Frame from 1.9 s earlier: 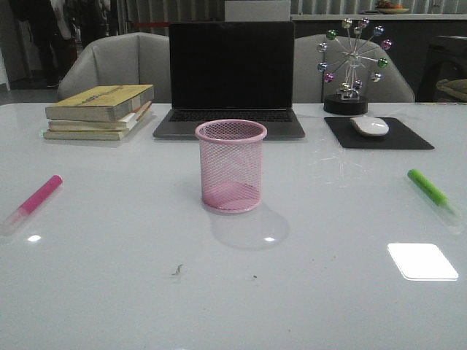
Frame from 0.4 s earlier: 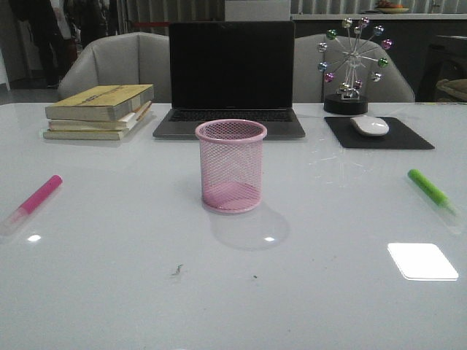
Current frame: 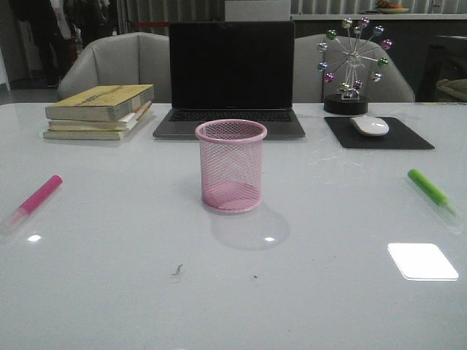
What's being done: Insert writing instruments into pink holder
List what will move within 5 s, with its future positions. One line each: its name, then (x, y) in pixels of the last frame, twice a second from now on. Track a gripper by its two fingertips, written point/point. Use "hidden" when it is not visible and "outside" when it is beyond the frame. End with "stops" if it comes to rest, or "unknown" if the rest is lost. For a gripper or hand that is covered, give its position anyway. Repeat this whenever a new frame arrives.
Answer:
robot's right gripper: outside outside outside outside outside outside outside (446, 124)/outside (430, 178)/(461, 178) (425, 207)/(458, 208) (431, 208)/(453, 209)

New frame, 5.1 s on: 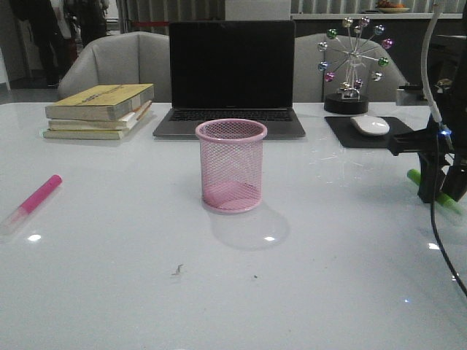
green highlighter pen: (439, 196) (391, 136) (325, 17) (245, 33) (213, 74) (218, 95) (231, 152) stops
robot's right gripper: (431, 208)/(453, 209) (386, 154)/(406, 155) (316, 23)/(335, 24) (230, 21)/(250, 21) (203, 87)/(222, 85) (211, 103)/(229, 101) (214, 110)/(239, 106) outside outside outside outside

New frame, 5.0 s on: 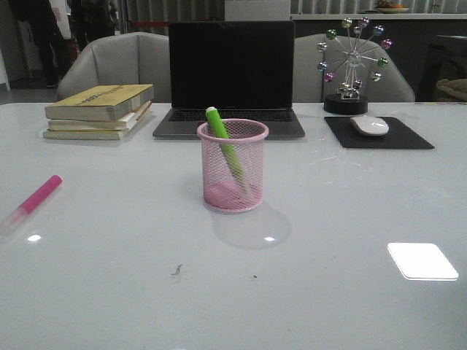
pink highlighter pen: (31, 204) (31, 204) (31, 204) (31, 204) (31, 204) (23, 204) (15, 204) (18, 205) (18, 202) (24, 181) (100, 64)
robot's left gripper: outside outside outside (7, 116)/(37, 117) (28, 165)/(56, 166) (25, 191)/(52, 192) (14, 200)/(42, 200) (10, 207)/(32, 207) (7, 212)/(24, 212) (23, 183)/(38, 184) (87, 49)/(102, 48)

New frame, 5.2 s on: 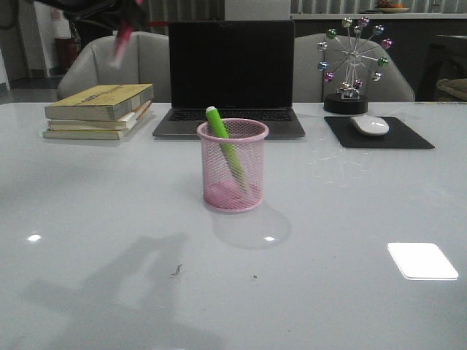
pink highlighter pen: (128, 23) (171, 36) (214, 49) (236, 71) (239, 85) (239, 113) (239, 155) stops
robot's left gripper: (128, 23)/(142, 22) outside (238, 41)/(252, 38) (232, 73)/(246, 70) (237, 88)/(251, 86) (236, 97)/(258, 94) (218, 81)/(240, 76) outside outside outside outside

